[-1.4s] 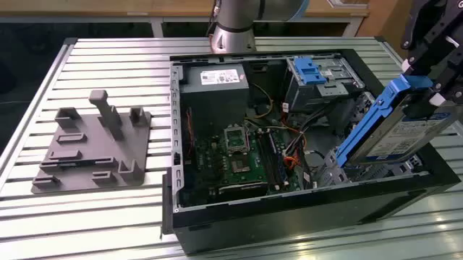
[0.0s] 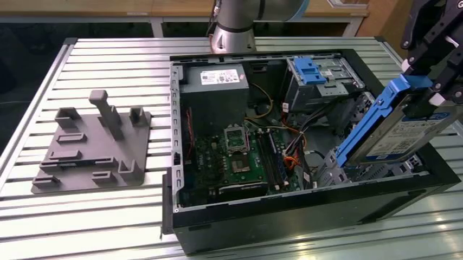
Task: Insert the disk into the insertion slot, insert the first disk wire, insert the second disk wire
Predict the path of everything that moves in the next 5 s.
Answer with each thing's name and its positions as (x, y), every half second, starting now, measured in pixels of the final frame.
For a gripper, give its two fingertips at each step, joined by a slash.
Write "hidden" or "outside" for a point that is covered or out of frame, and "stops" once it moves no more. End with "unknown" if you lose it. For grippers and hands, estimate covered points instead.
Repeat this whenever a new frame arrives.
hard disk in blue caddy: (399, 123) (395, 120) (392, 117) (389, 113) (390, 111) (392, 108) (393, 106) (395, 104) stops
gripper: (400, 93)/(414, 111) (399, 92)/(413, 110) (396, 89)/(409, 105) (391, 84)/(404, 100) (388, 79)/(400, 94) (389, 77)/(401, 92) (393, 76)/(405, 91) (395, 74)/(407, 89) (397, 75)/(410, 90) stops

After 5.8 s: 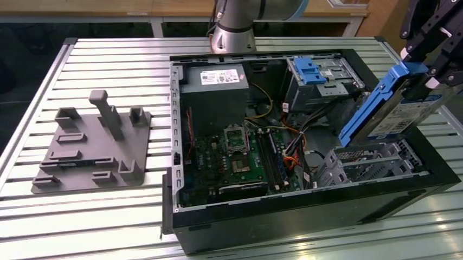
hard disk in blue caddy: (398, 107) (398, 110) (397, 112) (396, 114) (395, 117) (393, 119) (392, 120) (392, 121) (390, 124) (388, 127) (386, 129)
gripper: (398, 79)/(411, 94) (399, 82)/(412, 97) (399, 84)/(411, 99) (397, 87)/(409, 102) (395, 89)/(408, 104) (394, 92)/(406, 107) (394, 93)/(406, 109) (393, 95)/(405, 111) (393, 99)/(405, 114) (391, 102)/(402, 117) (388, 105)/(399, 120)

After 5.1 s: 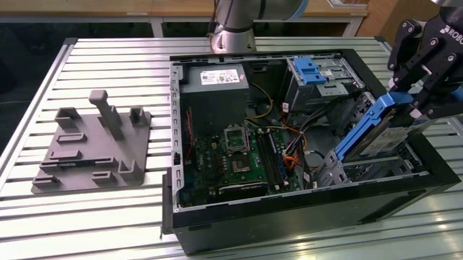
hard disk in blue caddy: (386, 130) (380, 136) (374, 142) (368, 148) (363, 154) (358, 161) (354, 167) (351, 171) stops
gripper: (387, 106)/(398, 121) (384, 110)/(395, 125) (381, 115)/(391, 130) (378, 120)/(388, 135) (376, 118)/(389, 138) (376, 116)/(390, 139) (376, 116)/(390, 139) (376, 116)/(390, 139) (375, 116)/(390, 139) (371, 114)/(386, 135) (371, 114)/(386, 134)

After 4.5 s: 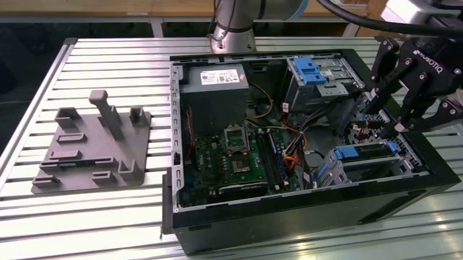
gripper: (371, 114)/(386, 135) (371, 114)/(386, 134) (372, 113)/(388, 132) (381, 113)/(397, 132) (391, 114)/(407, 132) (391, 114)/(407, 132) (389, 116)/(404, 134) (382, 110)/(395, 126) (374, 104)/(386, 119) (371, 102)/(382, 117) (373, 106)/(385, 121)

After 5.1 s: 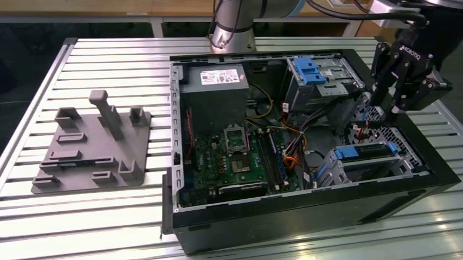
gripper: (373, 107)/(386, 122) (373, 111)/(385, 125) (374, 114)/(387, 128) (374, 118)/(387, 131) (373, 118)/(386, 131) (372, 117)/(385, 131) (373, 120)/(383, 130) (373, 121)/(381, 129) (373, 121)/(381, 130) stops

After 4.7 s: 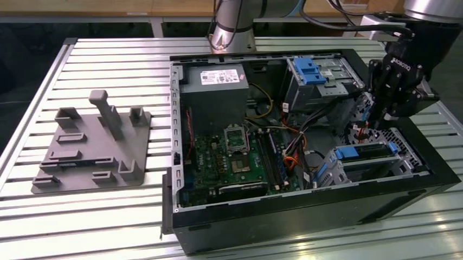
disk wire with black connector: (371, 125) (371, 125) (370, 125) (369, 125) (369, 126) (369, 128) (370, 130) (371, 132) (371, 134) stops
gripper: (372, 121)/(380, 130) (374, 124)/(377, 127) (374, 125)/(376, 127) (374, 125)/(376, 127) (375, 125)/(377, 128) (374, 127)/(377, 129) (375, 130)/(378, 132) (376, 132)/(378, 135) (377, 134)/(379, 137) stops

